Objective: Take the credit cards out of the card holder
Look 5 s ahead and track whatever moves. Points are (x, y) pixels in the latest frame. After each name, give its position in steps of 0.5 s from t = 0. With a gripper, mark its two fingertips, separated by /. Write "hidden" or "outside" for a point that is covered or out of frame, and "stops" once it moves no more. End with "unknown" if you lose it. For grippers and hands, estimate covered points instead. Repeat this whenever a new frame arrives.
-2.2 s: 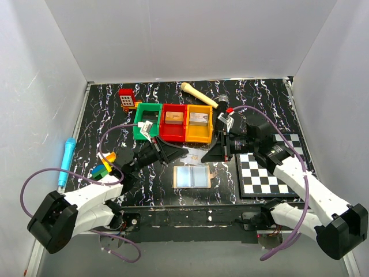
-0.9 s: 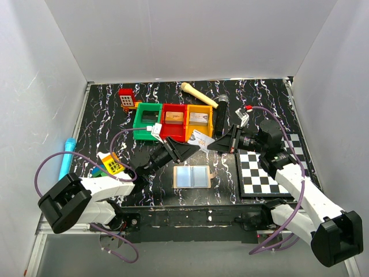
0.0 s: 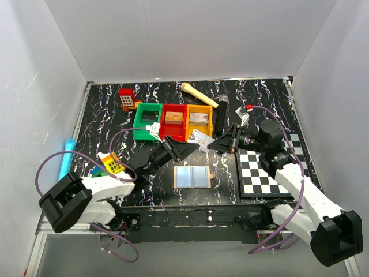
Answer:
silver credit card: (201, 141) (200, 140) (200, 139) (199, 131) (198, 123) (198, 117) stops
robot's left gripper: (198, 144)/(199, 144) (197, 143)/(197, 143) (196, 142)/(196, 142) (200, 125)/(200, 125) (198, 116)/(198, 116) stops
robot's right gripper: (209, 145)/(209, 145) (208, 146)/(208, 146) (208, 146)/(210, 147) (220, 157)/(228, 157) (225, 170)/(234, 169) (225, 173)/(234, 172) stops

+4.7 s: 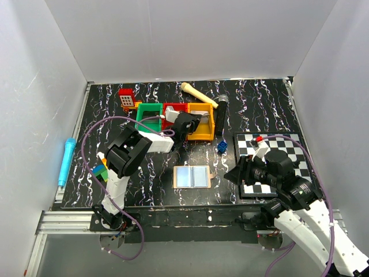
silver credit card: (199, 115) (199, 115) (199, 115) (199, 117) hidden (193, 132) stops
robot's left gripper: (200, 117)/(201, 116) (201, 118)/(201, 116) (201, 119)/(201, 118) (200, 122)/(201, 120) (196, 127)/(201, 124) (193, 124)/(201, 119) (157, 147)/(171, 137) (156, 170)/(170, 165) (160, 174)/(174, 170) (162, 174)/(177, 172) (169, 170)/(183, 170)
robot's right gripper: (224, 175)/(233, 173) (224, 176)/(233, 174) (224, 177)/(233, 175) (224, 177)/(233, 175) (224, 176)/(234, 175) (224, 176)/(234, 174) (221, 177)/(231, 176) (214, 180)/(225, 179) (215, 175)/(221, 174) (214, 175)/(216, 175) (212, 172)/(212, 172)

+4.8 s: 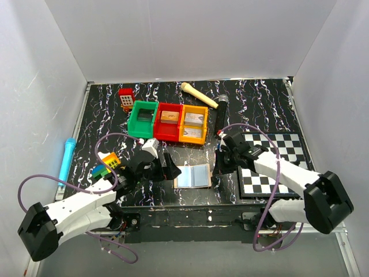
robot's left gripper: (165, 172)/(180, 171) (181, 168)/(189, 169) (192, 171)/(201, 173) (194, 172)/(203, 175) (194, 172)/(201, 174) (188, 169)/(198, 172) (179, 164)/(192, 166) (179, 168)/(191, 170) (191, 170)/(196, 171) (187, 176)/(188, 176) (186, 176)/(186, 176)
robot's right gripper: (214, 173)/(214, 173) (210, 173)/(210, 173) (209, 173)/(209, 173) (208, 171)/(208, 171) (208, 171)/(208, 171) (209, 171)/(209, 171) (209, 171)/(209, 171) (214, 172)/(223, 170) (202, 172)/(205, 172) (200, 177)/(203, 177) (202, 179)/(204, 179)

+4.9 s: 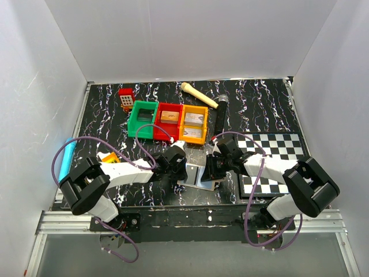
robot's left gripper: (187, 176)/(187, 176) (187, 168)/(187, 168) (184, 173)/(184, 173) (184, 174)/(184, 174) (185, 174)/(185, 174) (184, 175)/(184, 175) (184, 172)/(184, 172) stops
robot's right gripper: (202, 179)/(204, 179) (199, 175)/(204, 175) (194, 172)/(200, 173) (193, 172)/(199, 172) (192, 170)/(198, 172) (192, 169)/(197, 170) (192, 171)/(197, 173) (191, 171)/(196, 173) (191, 171)/(195, 173) (189, 171)/(193, 173) (188, 173)/(192, 175)

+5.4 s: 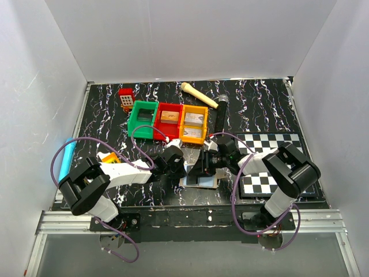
black credit card: (193, 175) (195, 174) (197, 174) (199, 174) (204, 173) (209, 170) (207, 166) (200, 167) (199, 169) (199, 170) (186, 159)
robot's left gripper: (186, 174)/(186, 174) (185, 174)/(185, 174) (185, 173)/(185, 173) (185, 173)/(185, 173) (185, 174)/(185, 174) (179, 166)/(189, 166) (183, 160)/(189, 164) (192, 166)/(194, 171) (193, 168)/(193, 170) stops
robot's right gripper: (189, 173)/(193, 175) (191, 172)/(194, 173) (194, 172)/(197, 173) (198, 173)/(199, 173) (202, 173)/(202, 173) (213, 169)/(213, 169) (207, 166)/(207, 166) (200, 169)/(200, 169) (199, 170)/(199, 170) stops

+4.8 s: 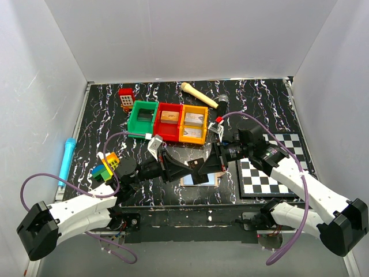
black credit card: (198, 171) (161, 137) (146, 119) (143, 112) (144, 113) stops
robot's left gripper: (193, 170)/(193, 170) (158, 140)/(158, 140) (141, 121)/(141, 121) (139, 114)/(139, 114) (141, 115)/(141, 115) (143, 116)/(143, 116) (144, 114)/(144, 114) (145, 113)/(145, 110) (145, 114)/(146, 109) (143, 123)/(145, 116) (139, 118)/(142, 110)
robot's right gripper: (199, 172)/(199, 172) (205, 164)/(211, 160) (216, 165)/(224, 161) stops

